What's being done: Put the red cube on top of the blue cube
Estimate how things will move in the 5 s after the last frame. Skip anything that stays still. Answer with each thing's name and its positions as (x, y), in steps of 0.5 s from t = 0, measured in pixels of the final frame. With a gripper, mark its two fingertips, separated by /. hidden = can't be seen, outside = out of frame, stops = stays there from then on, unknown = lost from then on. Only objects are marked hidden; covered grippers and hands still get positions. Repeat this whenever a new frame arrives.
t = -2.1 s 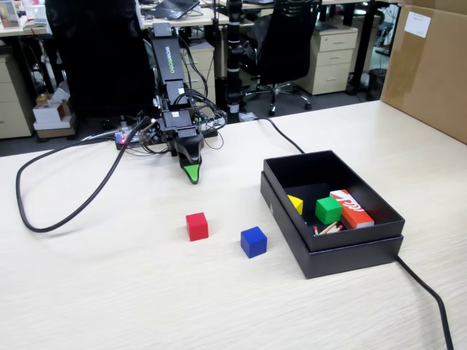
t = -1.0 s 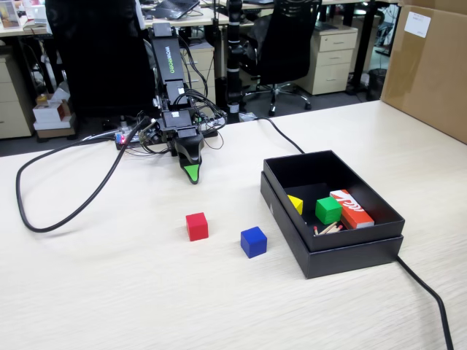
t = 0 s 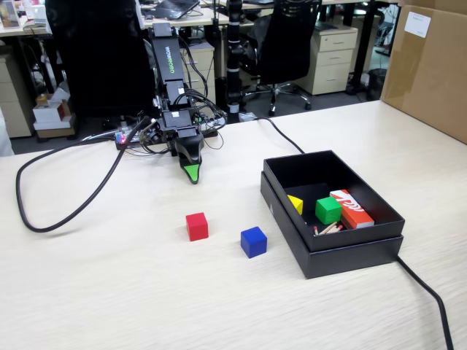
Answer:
red cube: (197, 227) (197, 227) (197, 227) (197, 227) (197, 227) (197, 227) (197, 225) (204, 214) (225, 192) (240, 194) (252, 212)
black robot gripper: (195, 183)/(195, 163) (192, 174)/(194, 163) (191, 175)/(194, 171) (193, 201)/(196, 204) (195, 218)/(198, 228) (196, 221)/(199, 233) (195, 222)/(198, 234) (203, 214)/(205, 225) (222, 196)/(226, 204) (236, 199)/(242, 207) (247, 217)/(255, 225)

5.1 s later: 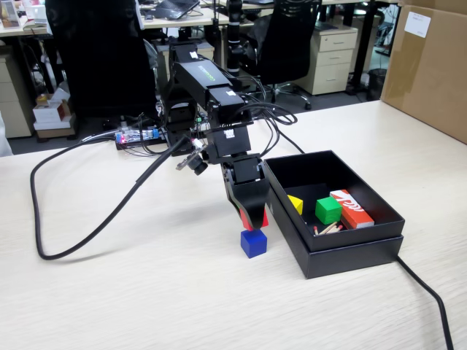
red cube: (254, 216) (254, 218) (254, 220) (253, 222) (255, 225) stops
black robot gripper: (249, 220)/(258, 229) (250, 222)/(258, 231) (249, 224)/(257, 233) (249, 225)/(256, 234) (247, 224)/(259, 230) (237, 209)/(251, 208) (207, 181)/(216, 180) (196, 175)/(201, 171) (195, 179)/(197, 165) stops

